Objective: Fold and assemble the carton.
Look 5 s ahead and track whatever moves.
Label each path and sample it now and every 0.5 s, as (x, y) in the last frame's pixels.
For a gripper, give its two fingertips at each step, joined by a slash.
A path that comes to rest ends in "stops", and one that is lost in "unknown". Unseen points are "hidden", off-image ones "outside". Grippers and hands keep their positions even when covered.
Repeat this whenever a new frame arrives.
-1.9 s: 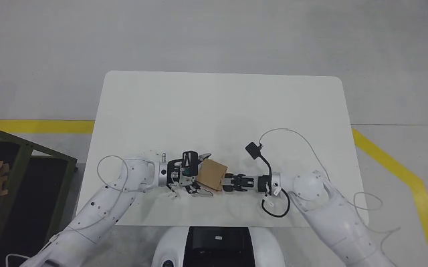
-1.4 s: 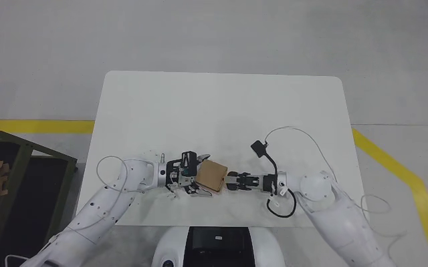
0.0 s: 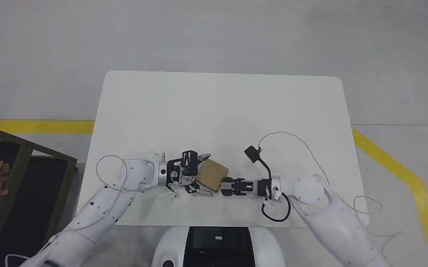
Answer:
brown cardboard carton: (211, 176) (211, 175) (211, 175) (211, 175) (211, 175) (211, 175) (213, 168) (215, 161) (216, 156) stops
robot's left gripper: (210, 154)/(212, 196) (185, 141)/(191, 184) (128, 106)/(152, 139) (88, 86)/(120, 113) stops
robot's right gripper: (219, 185)/(219, 186) (228, 178)/(234, 179) (234, 180)/(236, 172) (222, 202)/(221, 187) (199, 233)/(201, 217) (198, 220)/(207, 209) (211, 187)/(222, 183) (219, 168)/(230, 158) (219, 191)/(231, 153) (215, 185)/(233, 149) (214, 177)/(235, 145)

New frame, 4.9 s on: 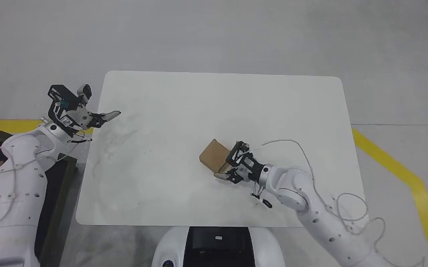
brown cardboard carton: (216, 156) (215, 156) (214, 153) (217, 138) (240, 114) (263, 90) (260, 105) (257, 121) (255, 134) (261, 139) (267, 145)
robot's right gripper: (214, 178)/(235, 146) (212, 177)/(233, 145) (211, 172)/(225, 149) (212, 151)/(228, 132) (232, 131)/(240, 117) (284, 99)/(264, 99) (312, 86)/(273, 87) (282, 122)/(259, 113) (268, 143)/(272, 130) (275, 147)/(290, 135) (270, 151)/(287, 138)

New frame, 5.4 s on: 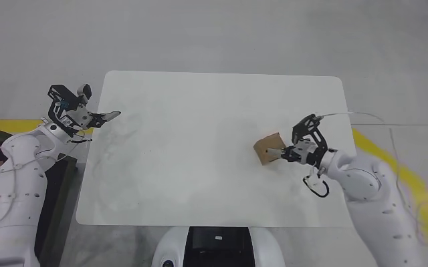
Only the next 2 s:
robot's right gripper: (266, 153)/(289, 133) (289, 123)/(314, 101) (300, 107)/(329, 89) stops

